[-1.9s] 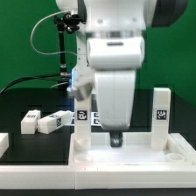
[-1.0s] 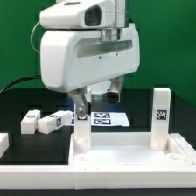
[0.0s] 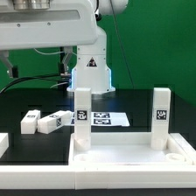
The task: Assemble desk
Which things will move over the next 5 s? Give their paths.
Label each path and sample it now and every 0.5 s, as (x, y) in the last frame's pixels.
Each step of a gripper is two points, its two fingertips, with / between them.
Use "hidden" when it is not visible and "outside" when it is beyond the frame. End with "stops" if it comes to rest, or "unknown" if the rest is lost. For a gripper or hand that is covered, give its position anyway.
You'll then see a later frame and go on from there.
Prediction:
gripper: (18, 77)/(57, 74) (10, 92)/(37, 89) (14, 92)/(37, 92) (30, 102)/(50, 103) (34, 105)/(54, 107) (41, 113)/(61, 116) (45, 116)/(66, 119) (45, 116)/(65, 118) (42, 113)/(62, 115) (43, 118)/(63, 121) (45, 118)/(62, 121)

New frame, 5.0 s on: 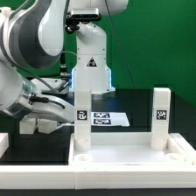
white desk leg with tags: (55, 122) (58, 122) (60, 109) (67, 82) (77, 70) (101, 70) (133, 73) (161, 80) (177, 91) (184, 95) (188, 100)
gripper: (45, 118)/(62, 121) (49, 119)/(58, 120) (49, 115)/(57, 117) (59, 66)/(69, 65) (73, 64)/(83, 64) (98, 57)/(111, 57) (129, 58)/(143, 57) (155, 63)/(171, 62) (167, 73)/(184, 72) (176, 74)/(193, 73) (179, 79)/outside

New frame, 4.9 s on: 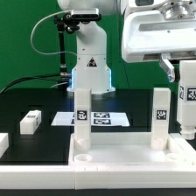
white desk leg with tags: (190, 98) (183, 106) (179, 109) (180, 114) (183, 120) (184, 122) (183, 125) (181, 127) (180, 128) stops
gripper: (180, 79)/outside (173, 87)/(189, 87) (169, 89)/(185, 89) (171, 96)/(187, 96) (174, 101)/(190, 101) (175, 102)/(191, 102) (174, 107)/(190, 107) (174, 109)/(189, 109) (164, 109)/outside (164, 109)/outside (163, 98)/outside

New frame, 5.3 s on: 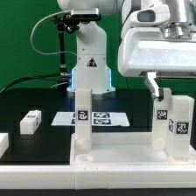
gripper: (163, 99)/outside (163, 95)/outside (161, 104)/outside (171, 111)/outside (169, 111)/outside (176, 111)/(194, 113) (174, 111)/(189, 114) (174, 112)/(181, 115) (167, 111)/(193, 117) (162, 115)/outside (160, 115)/outside

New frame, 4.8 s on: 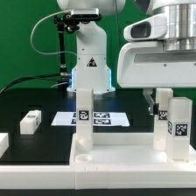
gripper: (160, 114)/outside (168, 115)/(192, 115) (169, 114)/(186, 116) (172, 114)/(177, 118) (174, 110)/outside (169, 112)/outside (165, 121)/(194, 119) (169, 120)/(187, 121) (171, 118)/(178, 122) (166, 116)/(188, 123) (168, 116)/outside

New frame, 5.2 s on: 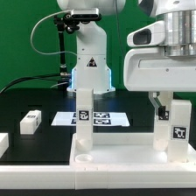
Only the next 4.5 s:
white desk leg with tags: (179, 131) (179, 131) (178, 131) (177, 131) (177, 131) (177, 131) (179, 131) (173, 131) (170, 131) (175, 129)
white desk top with attached legs: (128, 151) (128, 151) (127, 151) (127, 150) (126, 150) (126, 150) (127, 150) (124, 148) (122, 148) (125, 149)
gripper: (165, 116)/outside (175, 117)/(191, 119) (183, 117)/(190, 122) (185, 118)/(190, 125) (173, 117)/outside (163, 117)/outside (172, 115)/outside (164, 116)/(183, 118) (162, 115)/(180, 117) (149, 78)/(188, 79)

